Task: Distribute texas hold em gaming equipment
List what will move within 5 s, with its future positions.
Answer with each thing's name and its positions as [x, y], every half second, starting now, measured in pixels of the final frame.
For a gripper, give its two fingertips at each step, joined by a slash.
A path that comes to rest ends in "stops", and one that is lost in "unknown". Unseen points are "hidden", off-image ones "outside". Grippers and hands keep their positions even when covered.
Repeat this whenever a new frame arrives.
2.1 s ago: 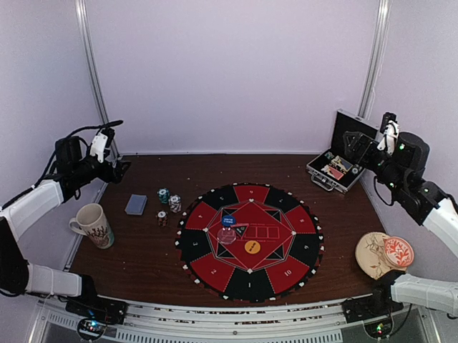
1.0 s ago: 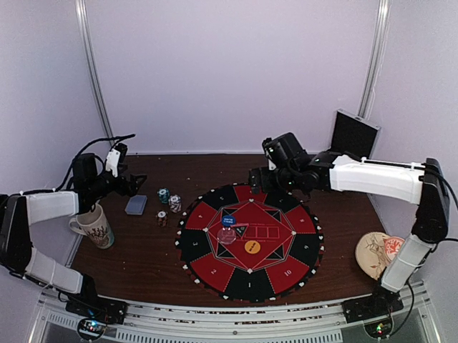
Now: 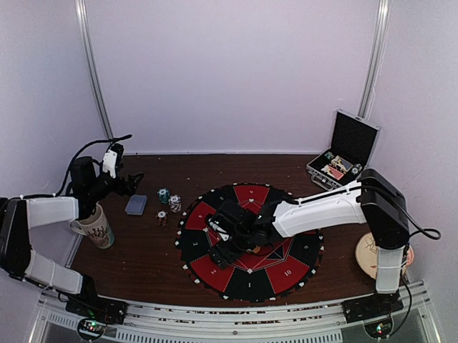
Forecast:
right gripper: [223, 269]/[211, 255] [226, 264]/[215, 251] [229, 247]/[219, 234] [227, 248]/[216, 234] [226, 247]/[217, 234] [236, 250]/[227, 237] [261, 254]/[253, 241] [278, 268]/[269, 255] [275, 269]/[266, 256] [249, 244]/[241, 230] [243, 237]/[234, 223]

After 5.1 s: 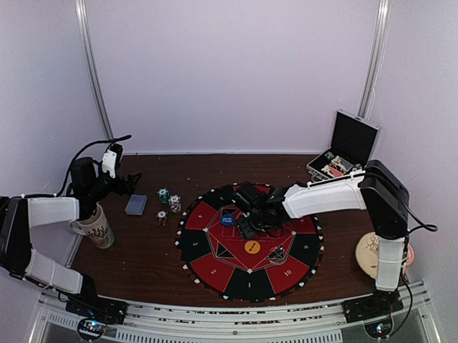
black and red triangular marker: hidden [239, 219] hidden hidden hidden hidden hidden hidden hidden [228, 200] [228, 200]
right gripper: [244, 238]/[235, 224] [244, 232]/[236, 218] [236, 220]/[230, 208] [230, 212]/[223, 201] [229, 225]/[221, 212] [220, 228]/[213, 215] [216, 224]/[210, 212] [219, 226]/[212, 214] [223, 238]/[215, 225] [226, 258]/[217, 245] [223, 269]/[213, 256]

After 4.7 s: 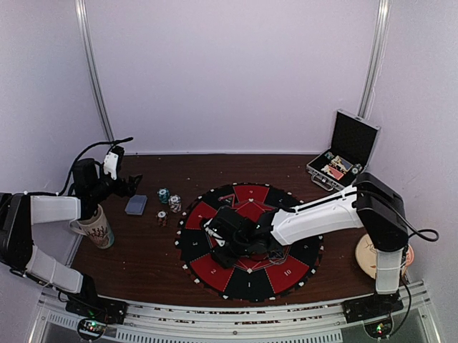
right gripper: [223, 267]/[213, 255] [224, 270]/[213, 257] [239, 264]/[228, 250] [250, 262]/[239, 246] [253, 261]/[243, 247] [256, 257]/[247, 244] [260, 249]/[252, 236] [262, 214]/[257, 202] [268, 219]/[263, 206] stops

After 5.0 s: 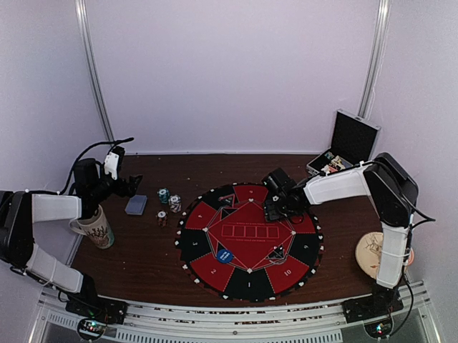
clear round dealer button: [277, 257] [277, 257] hidden hidden hidden [286, 250] stops
left gripper: [143, 177]/[142, 175] [143, 177]/[142, 175] [143, 177]/[142, 175] [143, 177]/[142, 175] [143, 177]/[142, 175] [142, 177]/[141, 175] [146, 180]/[145, 178] [152, 193]/[154, 190] [158, 209]/[161, 204] [170, 206]/[171, 200] [176, 196]/[177, 190]
right gripper: [270, 221]/[264, 207] [266, 249]/[257, 233] [269, 268]/[258, 251] [273, 270]/[262, 254] [273, 263]/[263, 249] [262, 244]/[253, 228] [254, 235]/[246, 219] [256, 241]/[249, 225] stops

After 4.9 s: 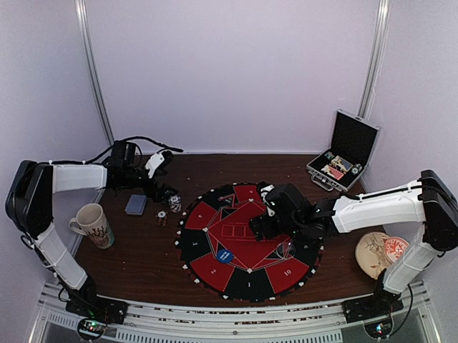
small stack of white and blue poker chips: [175, 200] [175, 200] [175, 200] [175, 200] [175, 200] [175, 200] [175, 200] [175, 200] [173, 194] [183, 210] [194, 241]
left gripper: [176, 194]/[177, 189] [175, 204]/[175, 196] [176, 205]/[177, 198] [177, 206]/[177, 199] [177, 206]/[177, 197] [177, 205]/[176, 196] [177, 205]/[176, 196] [177, 204]/[176, 195] [176, 199]/[175, 190] [183, 216]/[186, 206] [192, 249]/[198, 236]

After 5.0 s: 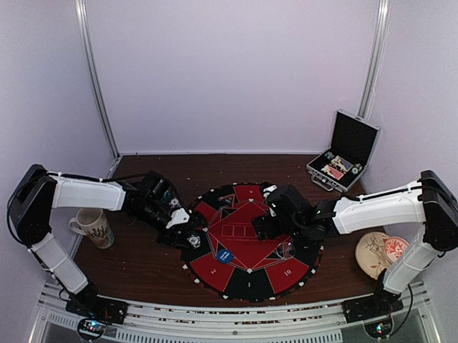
small stack of white and blue poker chips: [194, 242] [196, 240] [201, 233] stops
left gripper: [192, 249]/[198, 237] [194, 247]/[200, 235] [200, 239]/[205, 228] [201, 238]/[204, 227] [199, 239]/[204, 226] [191, 226]/[195, 219] [176, 198]/[179, 193] [178, 204]/[179, 198] [179, 209]/[180, 201] stops

